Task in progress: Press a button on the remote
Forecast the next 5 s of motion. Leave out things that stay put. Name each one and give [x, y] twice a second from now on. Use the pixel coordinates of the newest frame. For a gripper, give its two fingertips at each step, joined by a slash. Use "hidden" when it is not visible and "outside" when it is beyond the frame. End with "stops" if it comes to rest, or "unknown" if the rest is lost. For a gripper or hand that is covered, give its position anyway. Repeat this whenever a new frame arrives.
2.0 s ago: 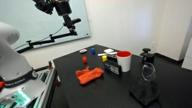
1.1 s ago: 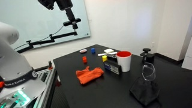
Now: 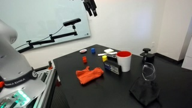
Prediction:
gripper: [96, 16]/[92, 16] [98, 26]/[93, 26] [105, 32]/[98, 32] [110, 34]/[102, 34] [110, 38]/[102, 37] [114, 43]/[106, 43] [116, 44]/[108, 44] [116, 44]/[107, 44] [117, 46]/[110, 45] [116, 46]/[114, 46] [116, 48]/[116, 48]

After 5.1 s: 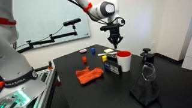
gripper: [116, 49]/[116, 49] [115, 51]/[114, 51] [112, 55]/[112, 55] [110, 54]/[110, 54] [109, 52]/[109, 52] [109, 53]/[109, 53] [109, 53]/[109, 53] [109, 56]/[109, 56] [109, 56]/[109, 56] [109, 55]/[109, 55] [111, 54]/[110, 54]

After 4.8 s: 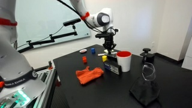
gripper: [110, 54]/[110, 54] [111, 54]/[111, 54] [112, 55]/[112, 55] [113, 55]/[113, 55] [113, 55]/[113, 55] [113, 55]/[113, 55] [114, 56]/[114, 56] [114, 56]/[114, 56] [114, 56]/[114, 56] [114, 55]/[114, 55] [113, 54]/[113, 54]

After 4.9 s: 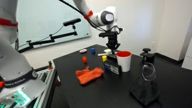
gripper: [114, 54]/[113, 54] [113, 54]/[113, 54] [112, 51]/[112, 51] [106, 45]/[106, 45] [102, 42]/[102, 42] [100, 42]/[100, 42] [99, 42]/[99, 42] [98, 42]/[98, 42] [99, 42]/[97, 42] [101, 41]/[95, 41] [102, 42]/[93, 41]

